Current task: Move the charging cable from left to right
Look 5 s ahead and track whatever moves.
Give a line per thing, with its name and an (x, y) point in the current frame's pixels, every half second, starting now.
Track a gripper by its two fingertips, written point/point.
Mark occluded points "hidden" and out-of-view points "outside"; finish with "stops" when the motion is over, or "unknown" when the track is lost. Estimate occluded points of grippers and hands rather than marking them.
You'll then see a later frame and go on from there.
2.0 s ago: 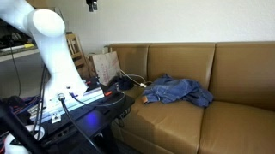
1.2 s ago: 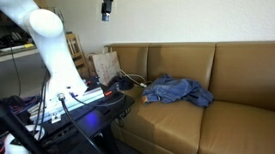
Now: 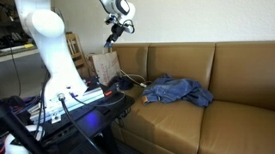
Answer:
gripper: (110, 47)/(106, 48) (108, 54)/(105, 55) (109, 54)/(107, 54) (114, 53)/(115, 51) (114, 53)/(116, 50) (122, 63)/(123, 58) (121, 67)/(122, 63) (123, 65)/(124, 60) (121, 66)/(123, 61) (119, 71)/(121, 67) (121, 77)/(122, 73)

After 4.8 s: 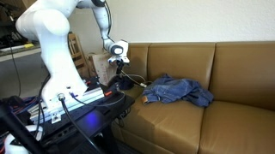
white charging cable: (137, 80) (137, 80) (137, 80) (136, 79) (136, 79) (135, 75) (135, 70) (137, 63) (141, 55) (154, 48) (168, 48)
gripper: (118, 77)/(120, 74) (125, 77)/(127, 72) (126, 77)/(127, 73) (126, 76)/(126, 74) (127, 75)/(127, 75) (128, 64)/(128, 64) (134, 43)/(134, 43) (142, 35)/(142, 34) (160, 2)/(161, 1) outside outside

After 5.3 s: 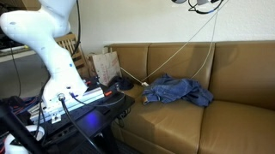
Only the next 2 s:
white charging cable: (180, 50) (187, 51) (207, 61) (200, 84) (195, 97)
gripper: outside outside outside (241, 52)/(242, 52) (229, 60)/(236, 57)

